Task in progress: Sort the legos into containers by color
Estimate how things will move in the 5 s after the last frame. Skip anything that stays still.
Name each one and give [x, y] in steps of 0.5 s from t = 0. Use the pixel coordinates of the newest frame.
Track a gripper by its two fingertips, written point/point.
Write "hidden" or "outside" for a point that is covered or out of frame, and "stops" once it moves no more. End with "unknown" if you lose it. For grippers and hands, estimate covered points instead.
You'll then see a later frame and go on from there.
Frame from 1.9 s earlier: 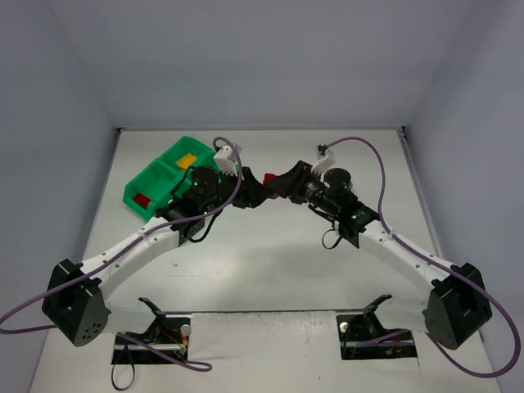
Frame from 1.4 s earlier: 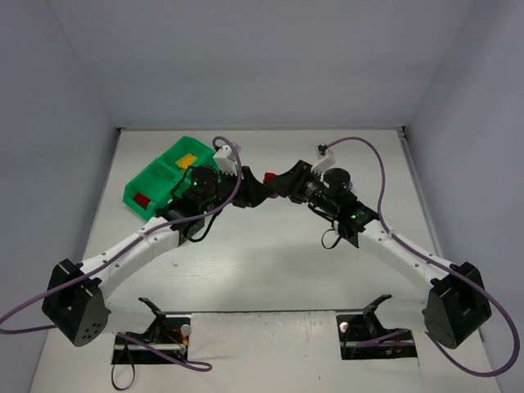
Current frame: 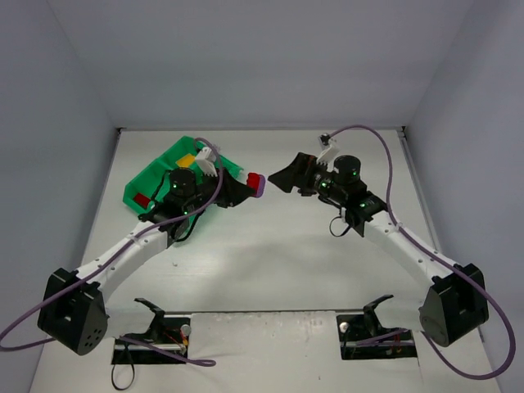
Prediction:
red lego brick: [253, 183] [251, 182] [255, 184] [258, 188] [261, 190] [255, 183] hidden hidden hidden [150, 190] [151, 190]
thin purple lego piece: [260, 186] [258, 185] [261, 188] [263, 193] [265, 195] [268, 204] [270, 208] [271, 207] [268, 204] [254, 197] [213, 195]
robot's left gripper: [248, 188]/[253, 189] [247, 187]/[250, 188] [251, 190]/[253, 192] [255, 194]/[257, 196] [256, 195]/[257, 198] [253, 188]/[254, 191] [213, 169]/[216, 169] [143, 168]/[151, 165] [142, 181]/[150, 179] [137, 182]/[157, 175] [124, 174]/[152, 164]
robot's right gripper: [269, 177]/[288, 179] [272, 190]/[283, 184] [265, 202]/[273, 191] [259, 201]/[265, 192] [260, 200]/[262, 195] [266, 206]/[267, 201] [268, 213]/[270, 209] [269, 210]/[273, 206] [270, 209]/[274, 205] [250, 201]/[254, 196] [201, 186]/[206, 181]

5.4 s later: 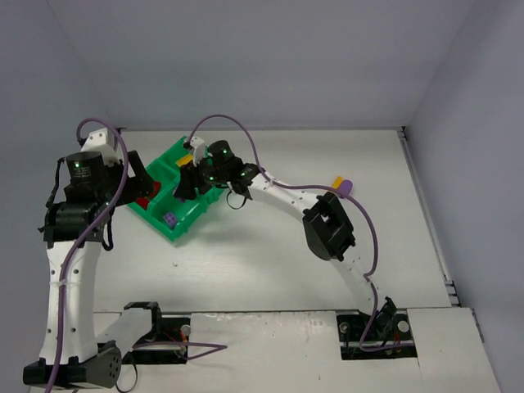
thin purple lego piece: [179, 193] [185, 213] [185, 213] [185, 213] [185, 213] [185, 213] hidden hidden hidden hidden hidden
yellow lego brick: [336, 185] [336, 185] [336, 185] [336, 185] [336, 185] [336, 185] [325, 180] [308, 173] [295, 172] [293, 179] [292, 187]
rounded purple lego brick: [345, 188] [345, 188] [345, 188] [345, 188] [345, 188] [345, 188] [334, 183] [316, 175] [304, 173] [302, 178] [301, 184]
robot's left gripper: [122, 189]/[151, 180] [136, 193]/[164, 186] [155, 193]/[182, 188] [164, 192]/[190, 188] [166, 192]/[192, 189] [167, 192]/[193, 189] [173, 194]/[198, 192] [211, 193]/[231, 196] [253, 191]/[272, 198] [263, 168]/[282, 168] [279, 174]/[300, 172]
robot's right gripper: [176, 195]/[185, 187] [206, 180]/[220, 175] [333, 152]/[352, 161] [340, 175]/[355, 185] [336, 178]/[357, 191] [333, 183]/[353, 195] [333, 182]/[347, 190] [310, 170]/[324, 173] [293, 171]/[305, 172] [292, 181]/[302, 178] [290, 186]/[302, 182]

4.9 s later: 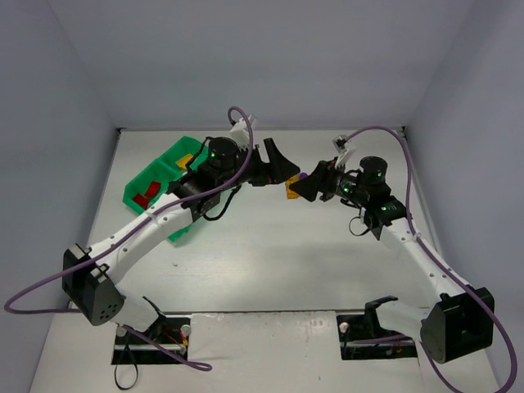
yellow lego brick: [292, 187] [291, 189] [291, 188] [277, 193] [257, 196] [255, 200] [256, 203] [255, 203] [222, 193] [174, 183] [157, 190]
rounded purple lego brick: [301, 184] [300, 185] [299, 185] [286, 190] [269, 195] [267, 201] [268, 206] [269, 207] [263, 197] [215, 188] [179, 198]
robot's left gripper: [279, 170]/[299, 168] [280, 180]/[298, 178] [288, 180]/[295, 180] [284, 182]/[291, 183] [255, 184]/[259, 187] [260, 192]/[261, 198] [262, 193]/[263, 199] [258, 194]/[258, 200] [230, 180]/[233, 184] [162, 171]/[172, 171] [145, 182]/[155, 181]
robot's right gripper: [290, 185]/[301, 182] [289, 187]/[300, 182] [288, 187]/[300, 182] [284, 191]/[301, 183] [279, 201]/[290, 187] [274, 208]/[277, 192] [267, 207]/[268, 200] [270, 208]/[271, 202] [273, 201]/[275, 196] [209, 188]/[213, 183] [176, 201]/[185, 192]

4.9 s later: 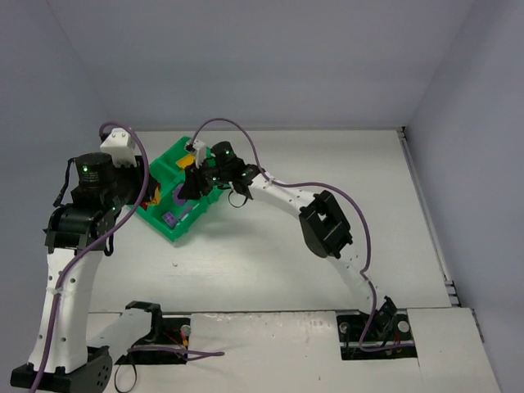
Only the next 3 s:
yellow lego brick: [155, 193] [161, 180] [177, 157] [189, 148] [192, 153] stops
rounded purple lego brick: [180, 194] [177, 207] stops
robot's left gripper: [145, 182]/[155, 181] [154, 173]/[164, 173] [177, 138]/[186, 138] [180, 133]/[189, 133] [172, 136]/[191, 136] [115, 118]/[148, 114] [98, 204]/[132, 196]
robot's right gripper: [179, 197]/[184, 192] [190, 190]/[204, 181] [283, 152]/[304, 146] [317, 168]/[340, 165] [326, 174]/[352, 174] [334, 159]/[366, 156] [344, 163]/[382, 159]

